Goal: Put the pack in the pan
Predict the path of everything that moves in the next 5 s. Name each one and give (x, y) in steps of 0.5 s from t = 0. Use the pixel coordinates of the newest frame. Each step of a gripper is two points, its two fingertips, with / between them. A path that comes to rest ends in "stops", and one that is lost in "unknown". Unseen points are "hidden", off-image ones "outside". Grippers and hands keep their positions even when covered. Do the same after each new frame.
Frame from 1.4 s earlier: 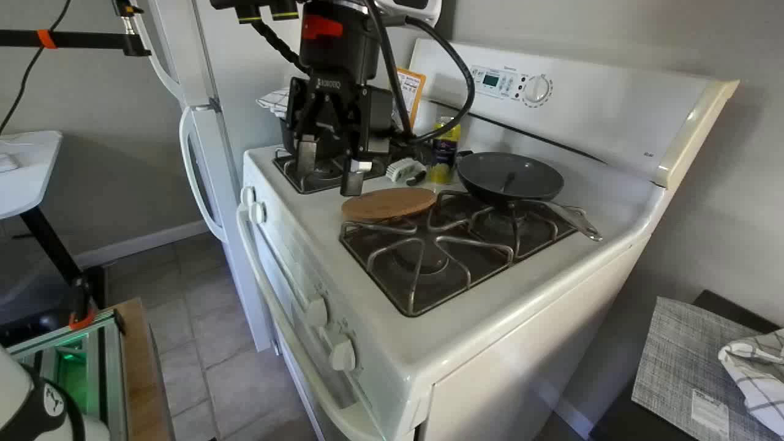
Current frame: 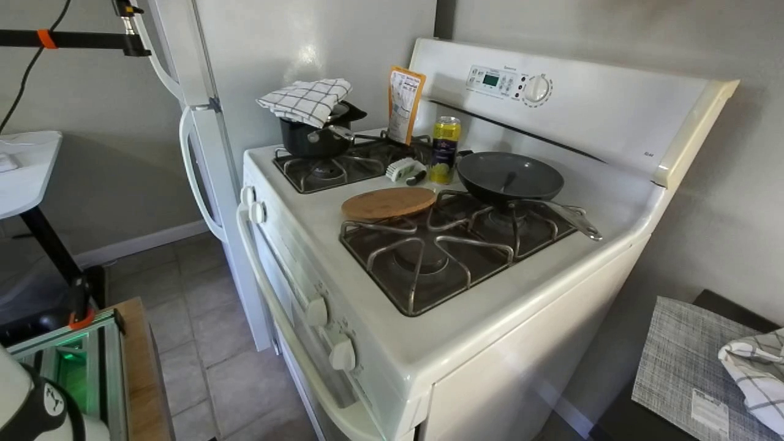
orange and white pouch: (404, 107) (404, 107) (404, 107) (404, 107) (404, 107) (404, 107) (404, 107) (404, 107) (402, 108) (417, 71) (509, 25)
black two-finger gripper: outside outside outside (374, 24)/(419, 28) (384, 53)/(420, 51) (387, 68)/(418, 60) (389, 79)/(416, 68) (394, 92)/(413, 81) (400, 96)/(405, 92) (416, 56)/(419, 52) outside

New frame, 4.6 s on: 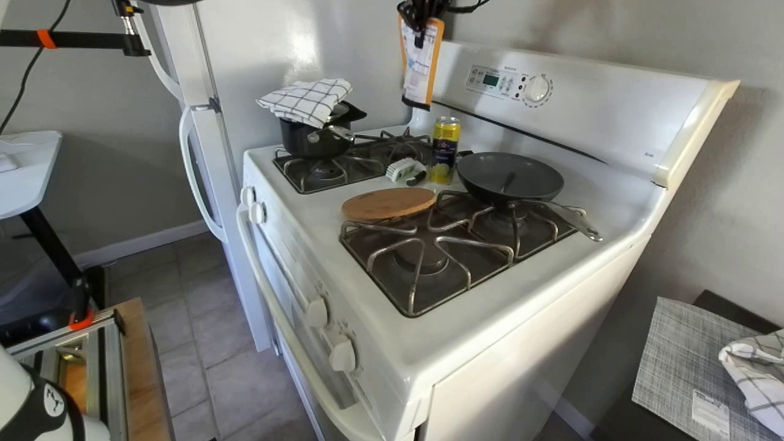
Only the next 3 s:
orange and white pouch: (420, 62) (532, 15) (525, 64) (507, 100) (497, 122) (495, 134) (492, 145)
black two-finger gripper: (419, 47)/(423, 43) outside (523, 49)/(530, 48) (510, 62)/(518, 61) (504, 66)/(519, 65) (506, 62)/(532, 59) (507, 58)/(544, 54)

